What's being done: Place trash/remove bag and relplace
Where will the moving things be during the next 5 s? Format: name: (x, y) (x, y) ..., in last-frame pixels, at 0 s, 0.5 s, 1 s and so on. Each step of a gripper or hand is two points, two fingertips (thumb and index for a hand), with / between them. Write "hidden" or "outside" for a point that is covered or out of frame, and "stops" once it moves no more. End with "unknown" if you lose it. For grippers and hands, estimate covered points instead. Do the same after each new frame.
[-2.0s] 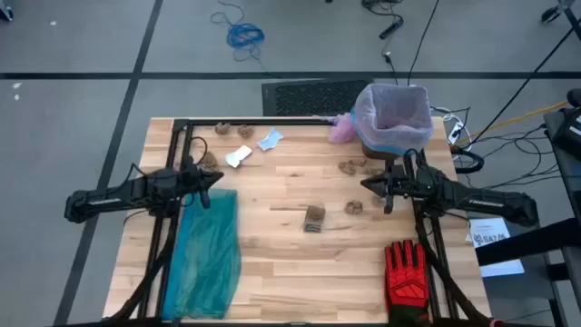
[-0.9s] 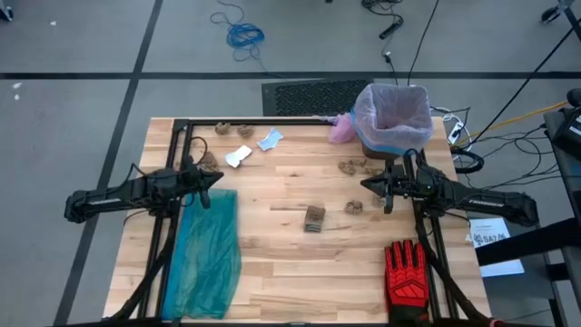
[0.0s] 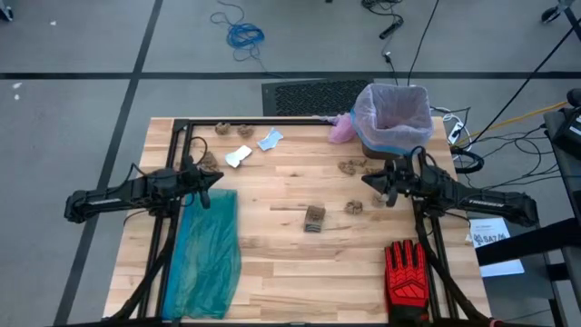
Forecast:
brown cardboard piece: (314, 219) (314, 219) (314, 219) (314, 219) (314, 219) (316, 208) (321, 165) (326, 122) (364, 101) (389, 96) (393, 100)
robot's right gripper: (361, 178)/(361, 178) (366, 171)/(366, 171) (350, 188)/(350, 188) (332, 204)/(333, 200) (321, 211)/(324, 204) (317, 208)/(318, 207) (292, 181)/(292, 181) (330, 117)/(330, 117) (386, 94)/(386, 94) (403, 91)/(403, 91) (399, 96)/(405, 93)

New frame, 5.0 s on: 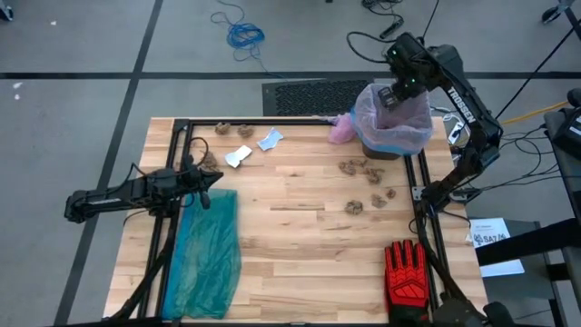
crumpled brown paper: (351, 166) (351, 166) (351, 166) (351, 166) (351, 166) (349, 171) (333, 160) (332, 116) (372, 100) (379, 115) (384, 126)
robot's left gripper: (224, 176)/(224, 176) (224, 176)/(224, 176) (225, 172)/(225, 172) (216, 156)/(216, 156) (209, 151)/(209, 151) (203, 147)/(203, 147) (198, 142)/(198, 142) (189, 137)/(189, 137) stops
robot's right gripper: (399, 96)/(405, 93) (373, 114)/(382, 108) (345, 144)/(349, 135) (333, 153)/(336, 144) (348, 168)/(351, 159) (347, 176)/(351, 169) (320, 173)/(320, 173) (341, 99)/(341, 99) (378, 90)/(378, 90) (377, 110)/(385, 107) (343, 95)/(352, 87)

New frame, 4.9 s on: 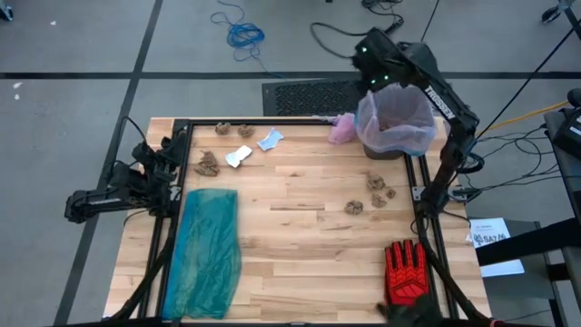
crumpled pink plastic: (344, 128) (344, 128) (344, 129) (343, 131) (325, 157) (304, 165) (296, 166) (295, 166) (297, 172) (297, 165) (316, 130)
hand on the right: outside (367, 319)/(382, 312) (362, 309)/(375, 302) (362, 310)/(373, 303) outside outside outside outside outside outside outside
robot's right gripper: (349, 92)/(359, 85) (333, 122)/(339, 110) (337, 128)/(344, 114) (336, 137)/(343, 127) (318, 156)/(319, 155) (308, 155)/(312, 148) (294, 160)/(297, 143) (292, 170)/(296, 154) (298, 181)/(302, 169) (291, 178)/(291, 178) (321, 104)/(321, 104)

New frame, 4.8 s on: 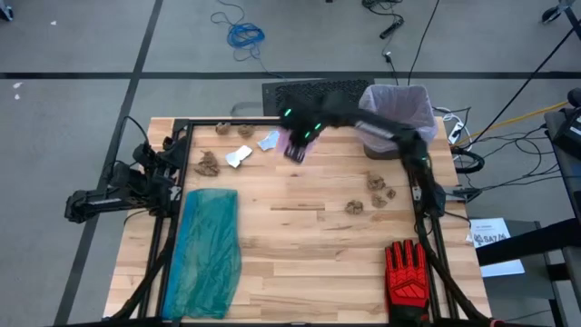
crumpled pink plastic: (296, 141) (345, 114) (390, 93) (375, 118) (350, 120) (339, 118) stops
trash bin with lilac liner: (395, 122) (395, 122) (395, 122) (379, 123) (353, 124) (344, 124) stops
robot's right gripper: (294, 139)/(294, 139) (365, 83)/(365, 83) (382, 95)/(382, 95) (371, 130)/(371, 130) (335, 122)/(336, 122) (327, 112)/(337, 108) (330, 102)/(335, 97) (322, 162)/(322, 162) (342, 192)/(342, 192) (353, 205)/(355, 203) (346, 212)/(359, 205)

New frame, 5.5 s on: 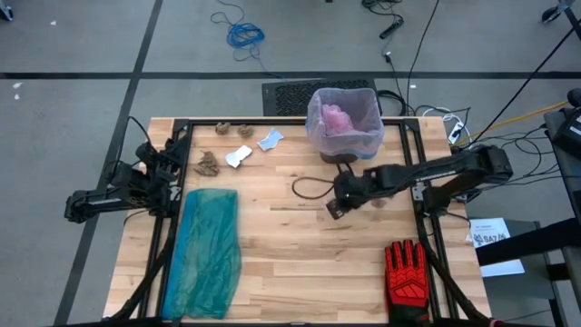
crumpled brown paper: hidden hidden (375, 181) (375, 181) (375, 181) hidden (374, 183) (330, 159) (348, 115) (342, 119) (335, 130)
brown paper ball: hidden hidden (354, 100) hidden (360, 129) (360, 129) (361, 128) (360, 129) (360, 129) hidden hidden
robot's right gripper: (334, 204)/(335, 204) (343, 107)/(344, 107) (350, 107)/(363, 102) (360, 167)/(374, 159) (366, 189)/(379, 182) (367, 184)/(382, 179) (363, 193)/(370, 192) (329, 187)/(329, 186) (349, 101)/(351, 100) (344, 114)/(360, 108) (360, 174)/(371, 166)

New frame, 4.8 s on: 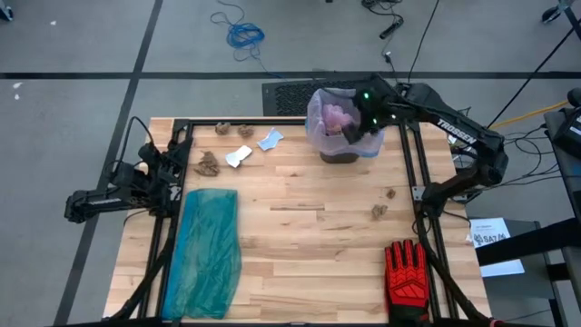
brown paper wad: (379, 212) (379, 212) (379, 212) (379, 212) (379, 212) (379, 212) (377, 209) hidden hidden (330, 147) (344, 111)
small brown paper scrap: (390, 193) hidden hidden hidden hidden hidden hidden (340, 203) stops
robot's right gripper: (345, 142)/(357, 136) (366, 197)/(378, 188) (374, 202)/(388, 197) (381, 197)/(394, 195) (385, 197)/(389, 196) (369, 198)/(369, 198) (375, 208)/(385, 206) (376, 212)/(385, 211) (356, 203)/(356, 203) (336, 138)/(336, 138) (339, 111)/(345, 112)

